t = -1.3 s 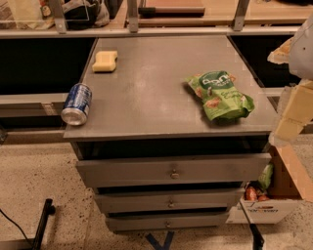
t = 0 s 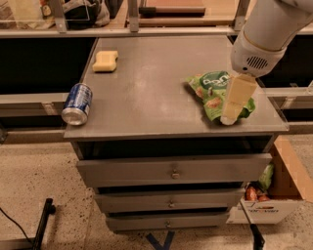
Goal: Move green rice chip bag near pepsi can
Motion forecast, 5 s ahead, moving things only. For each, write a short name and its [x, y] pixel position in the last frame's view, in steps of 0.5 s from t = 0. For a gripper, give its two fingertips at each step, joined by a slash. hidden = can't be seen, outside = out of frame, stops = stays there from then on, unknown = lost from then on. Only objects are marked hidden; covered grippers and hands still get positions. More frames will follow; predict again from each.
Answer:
green rice chip bag: [220, 96] [220, 96] [220, 96] [220, 96] [220, 96] [220, 96] [220, 95] [219, 94] [216, 91] [212, 84] [211, 76]
robot gripper: [226, 122]/[233, 67] [222, 117]/[230, 69] [218, 112]/[226, 71] [215, 109]/[224, 74] [214, 113]/[223, 81] [215, 114]/[223, 90] [217, 114]/[222, 98] [218, 112]/[220, 103] [215, 105]/[218, 97] [212, 94]/[215, 86] [212, 84]/[214, 77]

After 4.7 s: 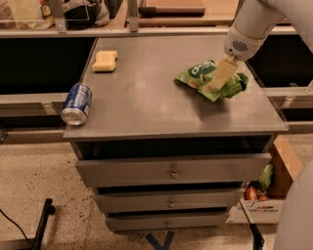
green rice chip bag: [212, 81] [210, 76] [205, 76] [190, 79] [175, 82] [160, 85] [148, 91] [142, 95] [138, 99] stops
robot gripper: [212, 89]/[215, 82] [211, 84]/[212, 77] [207, 83]/[209, 76] [195, 85]/[195, 78] [183, 88]/[182, 80] [171, 91]/[169, 83] [161, 96]/[159, 87] [155, 99]/[153, 90] [151, 102]/[149, 93] [151, 103]/[149, 92] [149, 101]/[147, 89]

